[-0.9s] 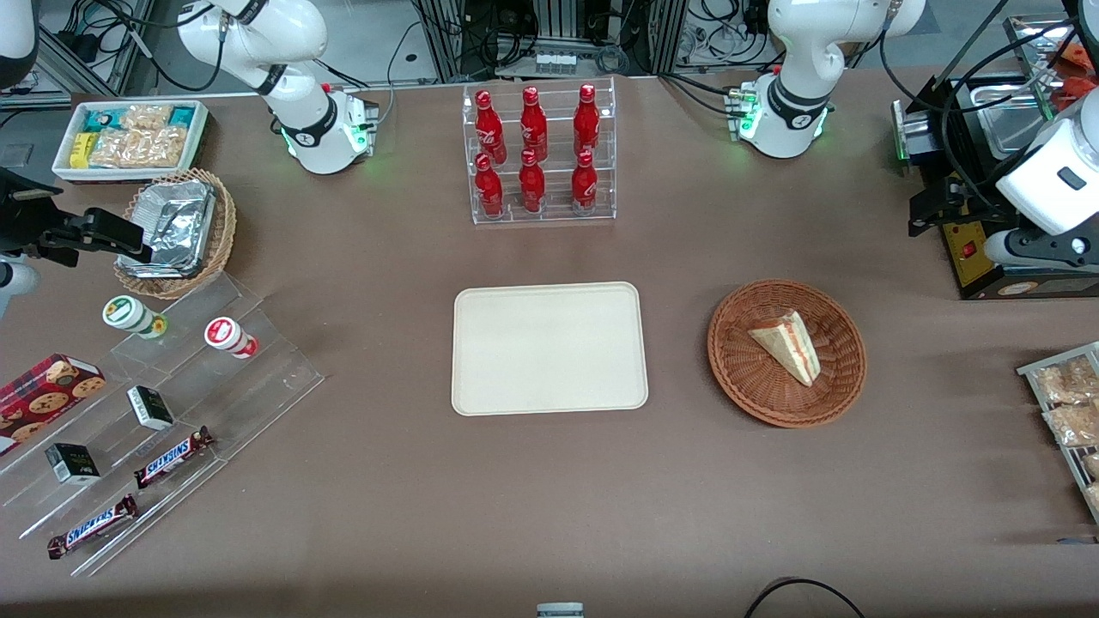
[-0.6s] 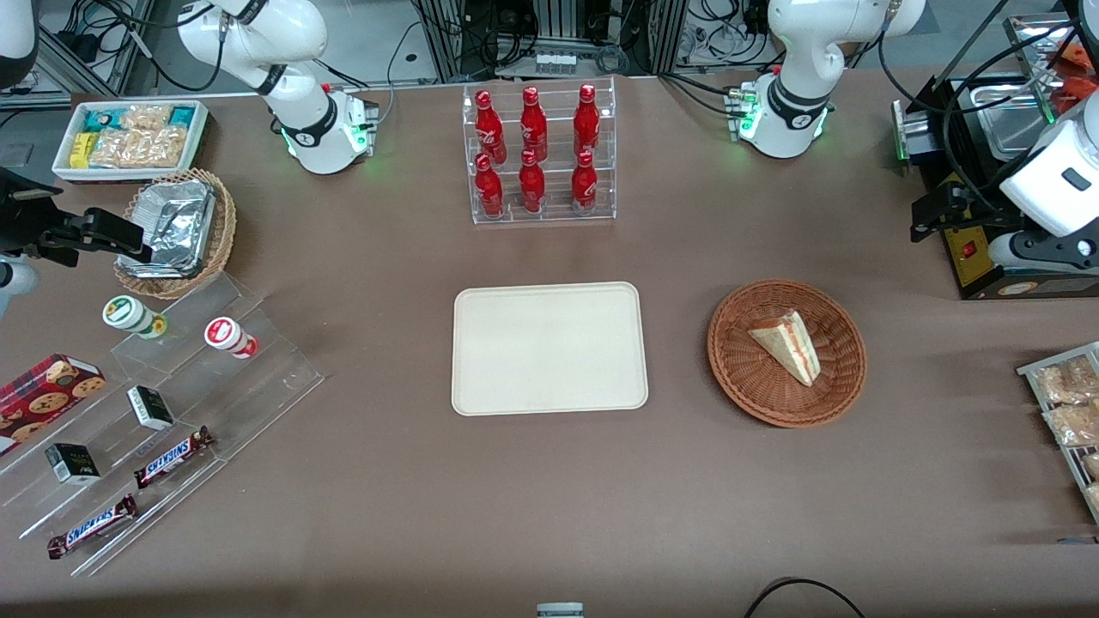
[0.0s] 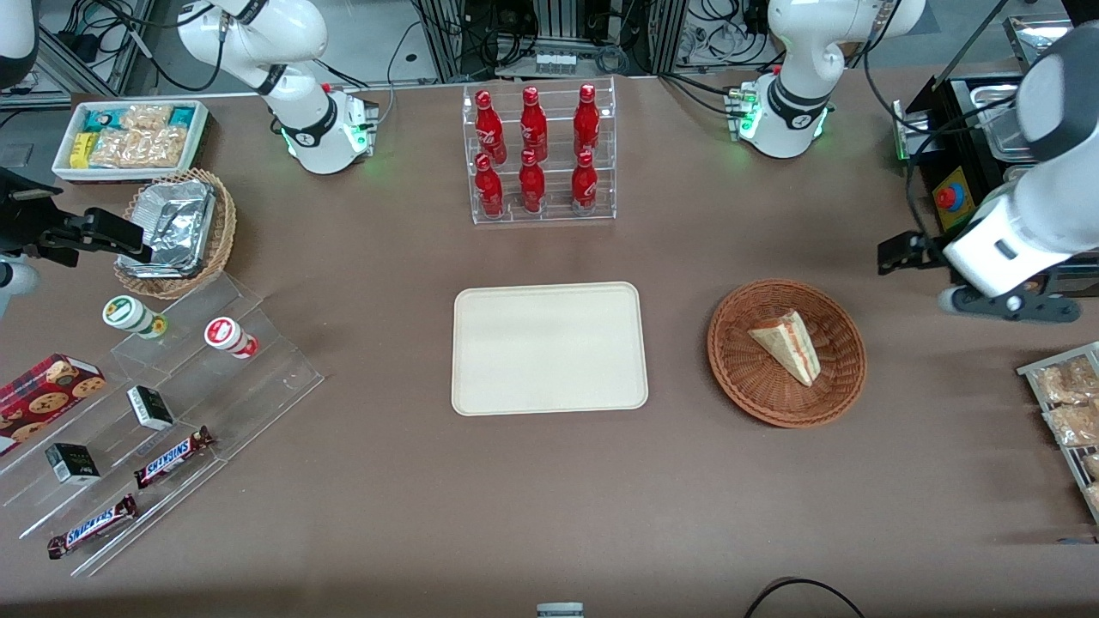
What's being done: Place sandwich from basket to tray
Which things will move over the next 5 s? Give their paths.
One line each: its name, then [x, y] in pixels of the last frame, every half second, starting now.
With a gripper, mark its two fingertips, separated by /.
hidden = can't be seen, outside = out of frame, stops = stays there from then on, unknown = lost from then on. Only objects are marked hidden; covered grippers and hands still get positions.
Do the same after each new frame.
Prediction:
triangular sandwich: [786, 345] [786, 345] [786, 345] [786, 345] [786, 345] [787, 345] [790, 350] [800, 349] [736, 350] [672, 352] [608, 354]
gripper: [883, 268]/[949, 275] [847, 295]/[905, 300] [797, 315]/[849, 305] [788, 327]/[829, 302] [785, 336]/[816, 305] [775, 344]/[804, 314] [779, 341]/[790, 328] [795, 336]/[801, 330] [732, 332]/[740, 327] [665, 334]/[674, 330] [603, 328]/[612, 326]

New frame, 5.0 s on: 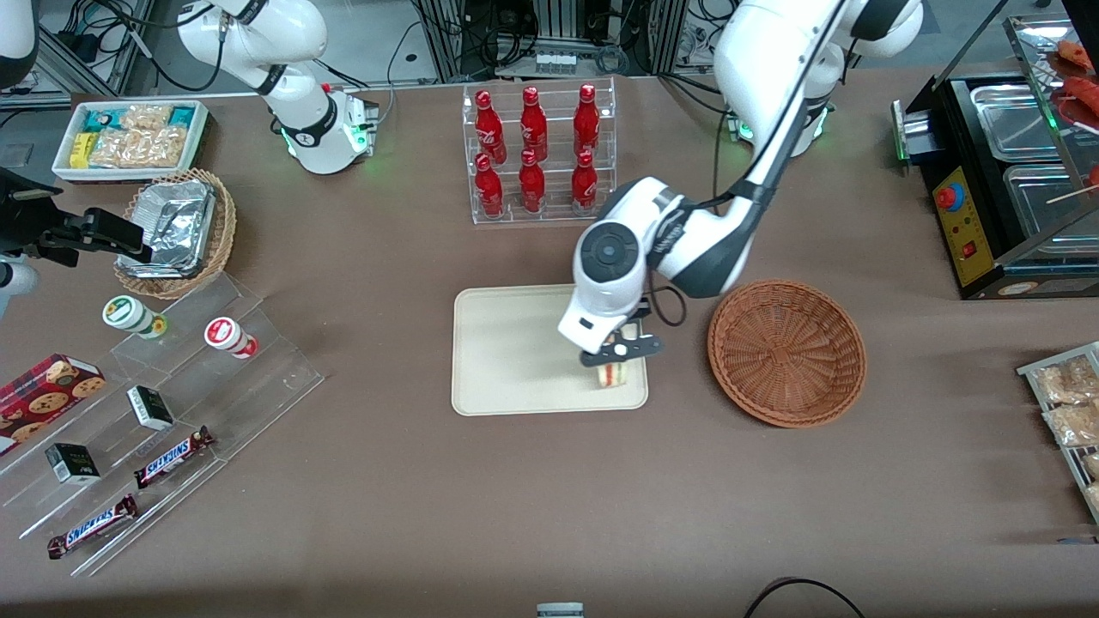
triangular sandwich: [610, 354] [572, 355] [552, 351] stops
gripper: [605, 328]/[614, 326] [568, 332]/[576, 330] [548, 330]/[556, 328] [546, 325]/[554, 324] [545, 329]/[553, 327] [520, 337]/[559, 328] [538, 334]/[591, 326] [616, 358]/[672, 352] [704, 352]/[763, 351] [784, 324]/[845, 328] [862, 288]/[927, 296]

